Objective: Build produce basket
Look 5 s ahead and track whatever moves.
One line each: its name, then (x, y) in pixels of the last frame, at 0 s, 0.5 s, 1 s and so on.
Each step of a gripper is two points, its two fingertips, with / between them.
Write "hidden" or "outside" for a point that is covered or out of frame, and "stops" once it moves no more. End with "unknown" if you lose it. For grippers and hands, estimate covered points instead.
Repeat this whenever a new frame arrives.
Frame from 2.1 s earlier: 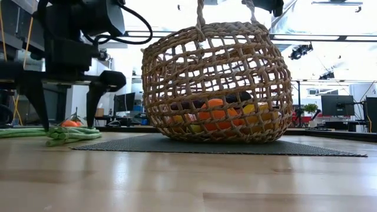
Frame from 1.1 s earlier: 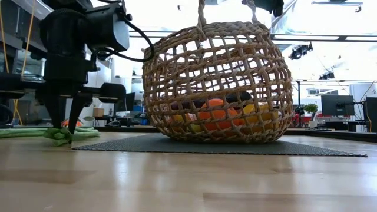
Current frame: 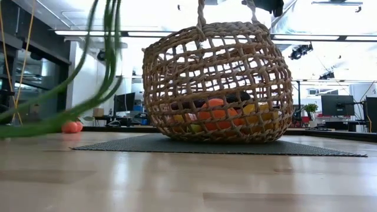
bunch of long green beans: (80, 82) (150, 56) (50, 15) (131, 21) (24, 12) (130, 6) (64, 3) (107, 3) hidden hidden hidden
robot's right gripper: outside/(241, 2) outside outside outside outside outside outside outside outside outside outside

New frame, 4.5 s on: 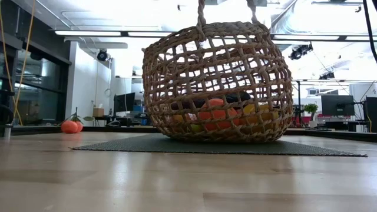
bunch of long green beans: hidden hidden hidden (113, 3) (161, 4) (208, 5) (216, 17) (217, 35) (219, 49) (221, 57) (219, 51)
robot's left gripper: outside outside outside outside outside outside outside outside (196, 32)/(196, 32) (202, 50)/(202, 49) (202, 42)/(203, 41)
robot's right gripper: outside outside outside outside outside outside (199, 8)/(199, 8) (204, 42)/(204, 42) (206, 54)/(207, 54) (210, 61)/(210, 61) (209, 54)/(209, 54)

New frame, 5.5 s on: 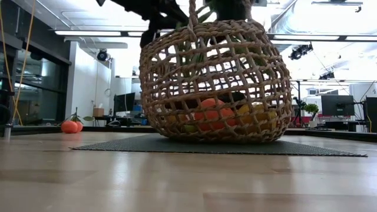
bunch of long green beans: (217, 42) (207, 34) (207, 49) (209, 61) (214, 68) (217, 72) (217, 73) (218, 72) (221, 69) (221, 68) (221, 65)
robot's left gripper: (193, 30)/(194, 28) (179, 25)/(180, 24) (176, 31)/(176, 31) (185, 45)/(185, 44) stops
robot's right gripper: (212, 45)/(212, 45) (190, 20)/(191, 21) (189, 49)/(189, 49) (213, 70)/(214, 70) (214, 93)/(214, 93) (213, 96)/(216, 97) (207, 93)/(223, 98) (205, 70)/(224, 80) (196, 48)/(214, 65) (203, 57)/(220, 69) (205, 40)/(217, 53)

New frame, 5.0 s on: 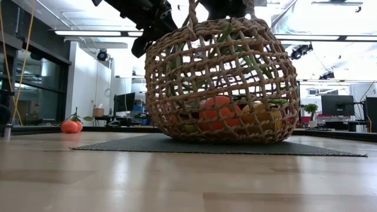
bunch of long green beans: (221, 65) (224, 65) (224, 65) (224, 65) (224, 65) (224, 65) (228, 68) (234, 73) stops
robot's right gripper: (205, 40)/(217, 53) (219, 43)/(226, 48) (205, 38)/(219, 49) (223, 13)/(234, 31) (233, 4)/(241, 22) outside outside outside outside outside (305, 9)/(309, 38)

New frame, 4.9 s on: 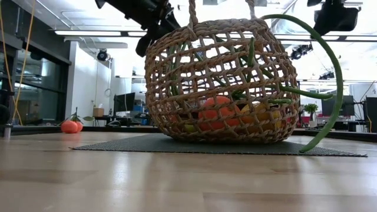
bunch of long green beans: (236, 74) (236, 74) (233, 71) (225, 68) (225, 68) (225, 70) (225, 71) (225, 71) (226, 69) (228, 67) (230, 75)
robot's left gripper: (188, 43)/(188, 42) (188, 43)/(188, 42) (188, 43)/(188, 42) (189, 41)/(189, 40) (188, 42)/(189, 41) (188, 42)/(189, 41) (188, 43)/(188, 42) (188, 43)/(188, 42) (188, 41)/(188, 41) (206, 29)/(207, 29) (229, 61)/(230, 60)
robot's right gripper: (307, 9)/(310, 38) (302, 26)/(304, 35) outside outside outside (229, 34)/(230, 34) (225, 47)/(227, 49) outside/(228, 12) outside stops

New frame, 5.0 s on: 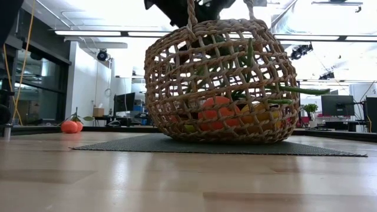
bunch of long green beans: (230, 75) (231, 84) (231, 81) stops
robot's left gripper: (229, 61)/(230, 60) (223, 92)/(226, 90) (218, 85)/(230, 77) (212, 63)/(229, 48) (217, 48)/(231, 26) outside outside outside outside (100, 59)/(114, 55) (69, 98)/(85, 99)
robot's right gripper: outside outside outside outside outside outside outside outside outside outside outside/(256, 5)

